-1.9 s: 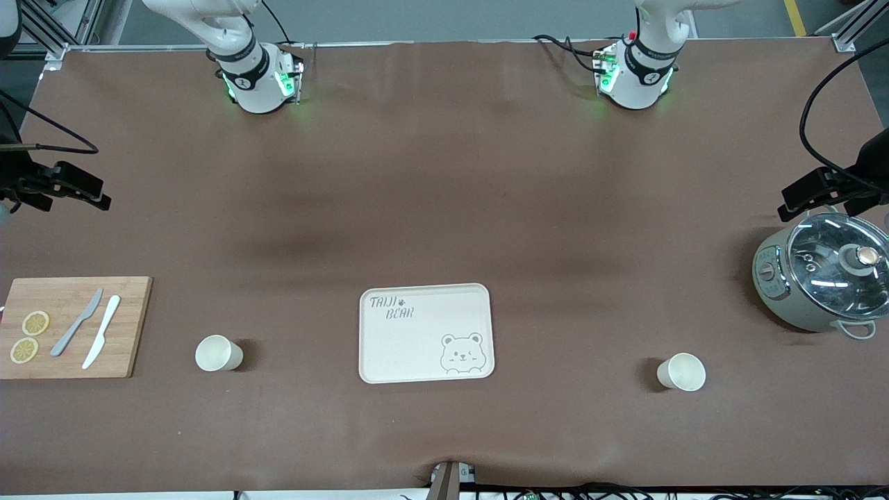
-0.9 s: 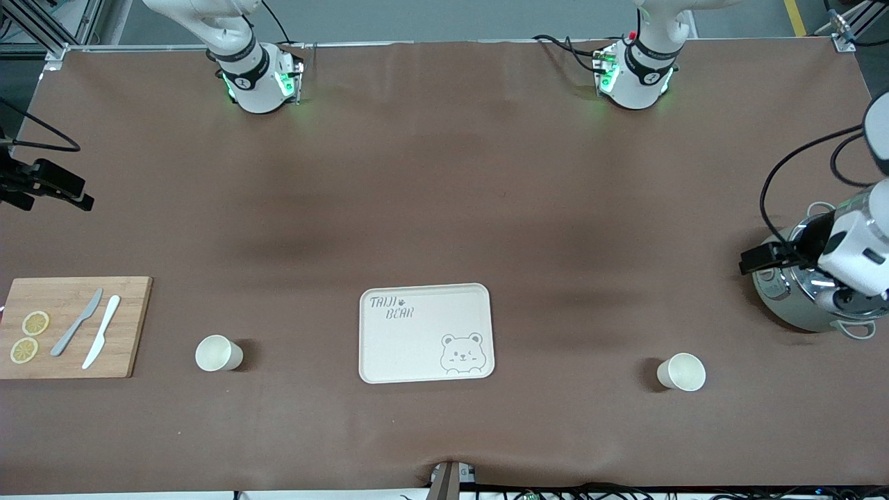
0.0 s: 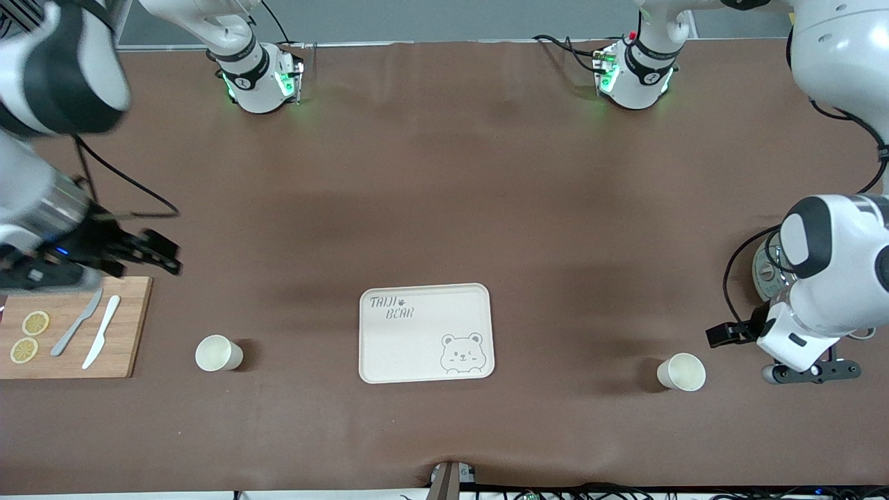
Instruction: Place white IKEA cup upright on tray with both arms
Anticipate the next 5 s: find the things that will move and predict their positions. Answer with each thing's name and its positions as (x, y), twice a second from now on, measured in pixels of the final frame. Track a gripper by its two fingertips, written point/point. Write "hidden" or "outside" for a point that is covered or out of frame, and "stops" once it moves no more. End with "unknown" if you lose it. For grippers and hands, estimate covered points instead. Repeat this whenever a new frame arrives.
white cup: (681, 372) (681, 372) (681, 372) (682, 373) (684, 373) (686, 374) (661, 373) (630, 372) (584, 361) (537, 349) (497, 328)
robot's left gripper: (713, 343)/(760, 339) (702, 359)/(746, 355) (691, 371)/(732, 368) (681, 375)/(719, 372) (691, 375)/(702, 374) (697, 376)/(699, 376) (694, 379)/(696, 378) (643, 371)/(644, 371) (591, 357)/(592, 357) (546, 344)/(547, 343) (505, 324)/(507, 323)
robot's right gripper: (122, 272)/(173, 269) (185, 318)/(231, 316) (206, 332)/(248, 330) (159, 345)/(202, 340) (157, 354)/(198, 347) (167, 360)/(207, 354) (171, 364)/(211, 358) (176, 364)/(212, 359) (194, 364)/(205, 362) stops

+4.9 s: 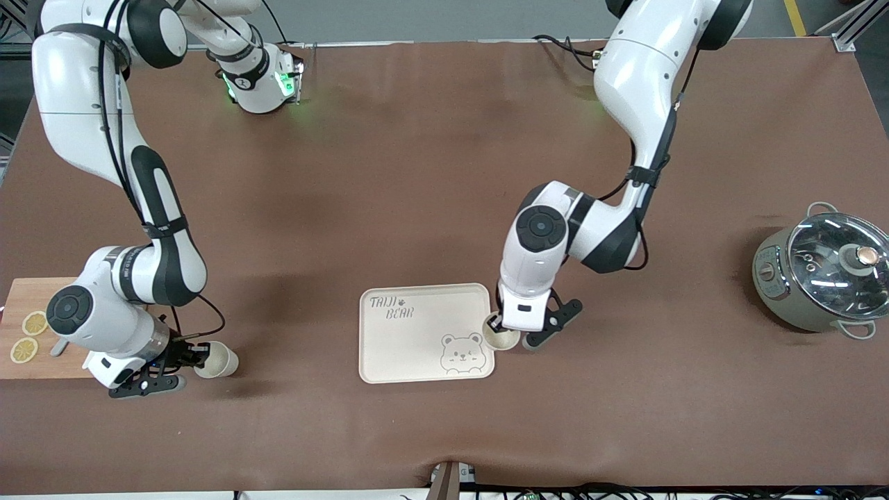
white cup: (215, 360) (231, 357) (270, 358) (327, 344) (373, 334) stops
white cup: (501, 331) (477, 317) (471, 311) stops
robot's left gripper: (510, 327)/(511, 326) (484, 311)/(485, 310) (479, 307)/(481, 306) (473, 313)/(488, 302) (477, 332)/(507, 308) (506, 344)/(537, 317) (549, 339)/(585, 313) (600, 328)/(642, 307) (659, 307)/(707, 292) (706, 278)/(758, 268) (746, 245)/(801, 239)
robot's right gripper: (200, 364)/(202, 364) (213, 360)/(214, 360) (254, 356)/(256, 356) (323, 339)/(324, 340) (367, 329)/(369, 329) (366, 334)/(367, 335) (365, 335)/(366, 335) (360, 334)/(372, 338) (337, 322)/(373, 336) (268, 247)/(316, 259) (156, 148)/(213, 151)

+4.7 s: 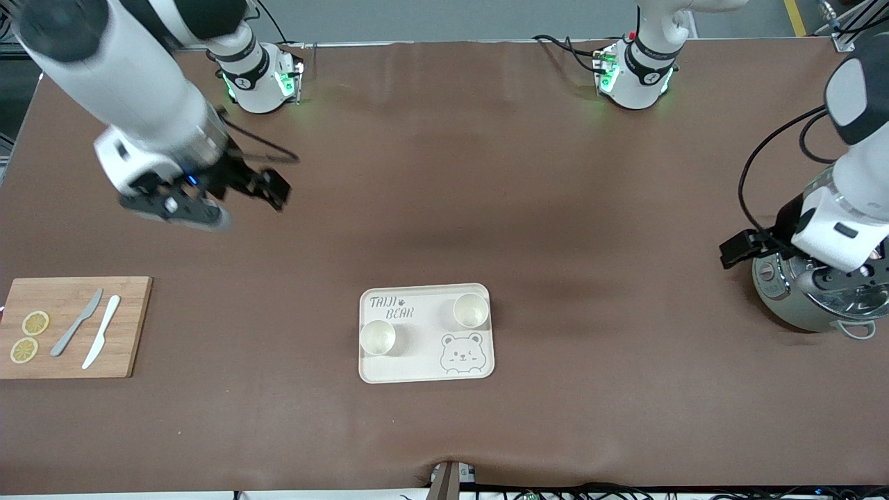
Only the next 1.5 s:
robot's left gripper: (725, 265)/(778, 256) (753, 232)/(810, 226) (774, 208)/(833, 201) (786, 202)/(847, 196)
robot's right gripper: (226, 195)/(279, 205) (108, 149)/(166, 150) (80, 180)/(136, 180) (78, 180)/(135, 180)

